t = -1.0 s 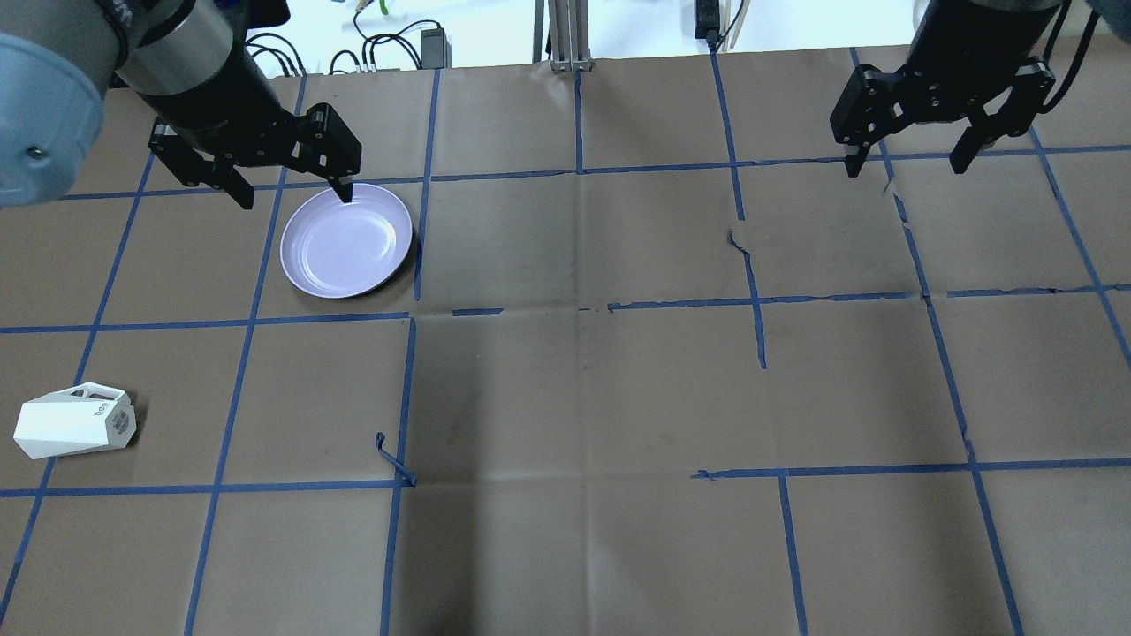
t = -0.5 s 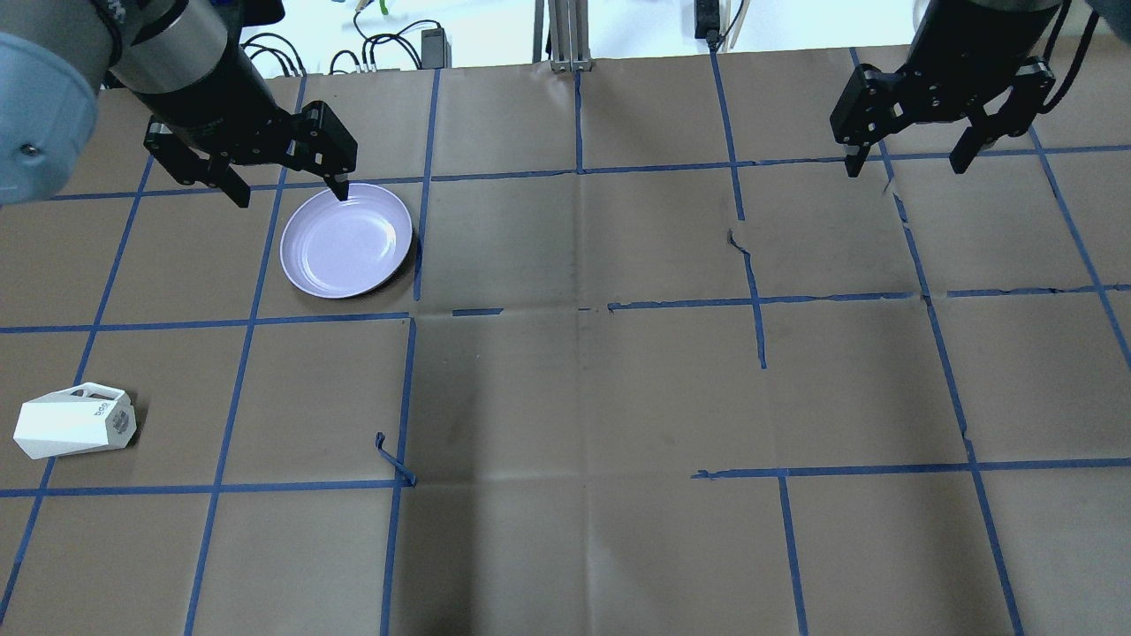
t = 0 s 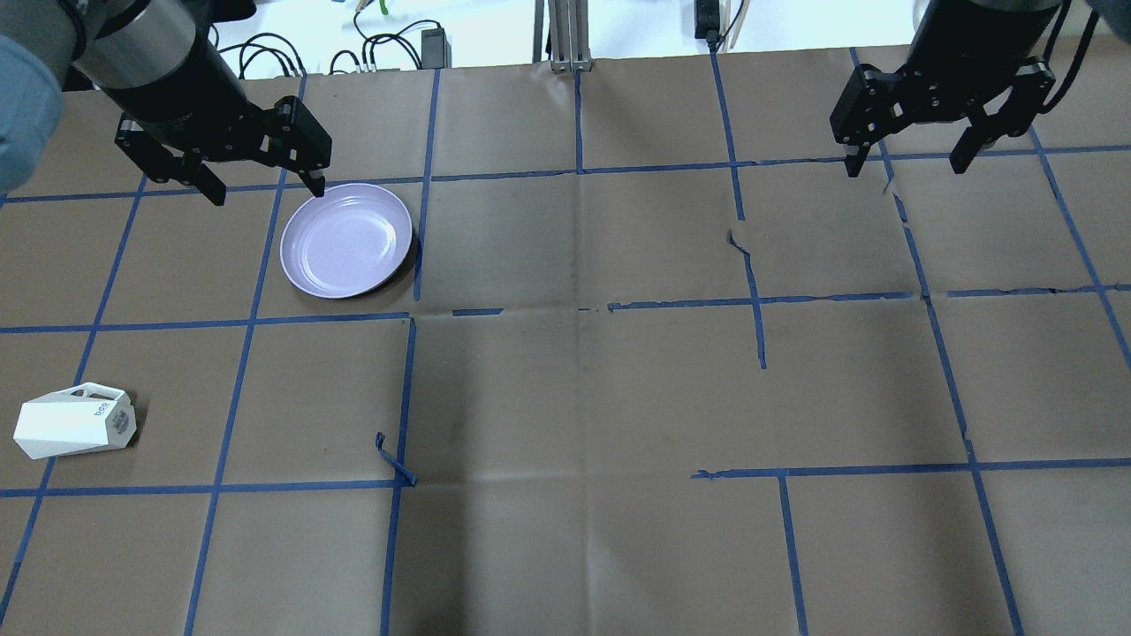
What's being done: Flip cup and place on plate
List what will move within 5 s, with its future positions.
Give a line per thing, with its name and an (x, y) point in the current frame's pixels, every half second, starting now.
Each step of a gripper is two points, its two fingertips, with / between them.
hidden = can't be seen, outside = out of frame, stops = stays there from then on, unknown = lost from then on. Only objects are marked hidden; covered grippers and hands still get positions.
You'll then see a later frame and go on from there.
white faceted cup: (74, 422) (74, 422) (74, 422) (74, 422) (74, 422) (75, 422) (77, 419) (73, 391) (83, 331) (128, 260) (191, 223)
robot's left gripper: (226, 197)/(317, 190) (88, 237)/(172, 231) outside/(40, 295) outside/(13, 346) (12, 398)/(32, 381) (41, 422)/(46, 404) (54, 419)/(54, 410) (56, 385)/(56, 384) (72, 319)/(72, 318) (144, 238)/(146, 238) (251, 194)/(254, 195)

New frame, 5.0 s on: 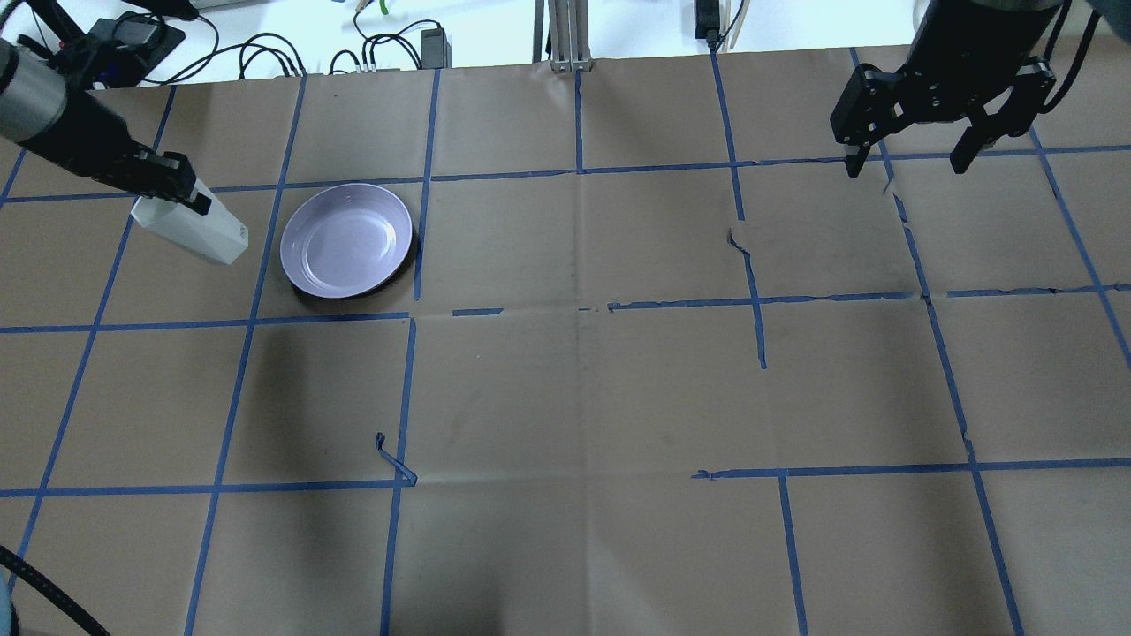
white faceted cup: (191, 223) (281, 208) (326, 223) (337, 242) stops
robot's left gripper: (251, 194)/(254, 195) (322, 194)/(324, 195) (353, 223)/(356, 224) (356, 234)/(359, 235) (346, 234)/(369, 244) (312, 212)/(372, 224) (274, 195)/(352, 196) (261, 191)/(349, 192) stops

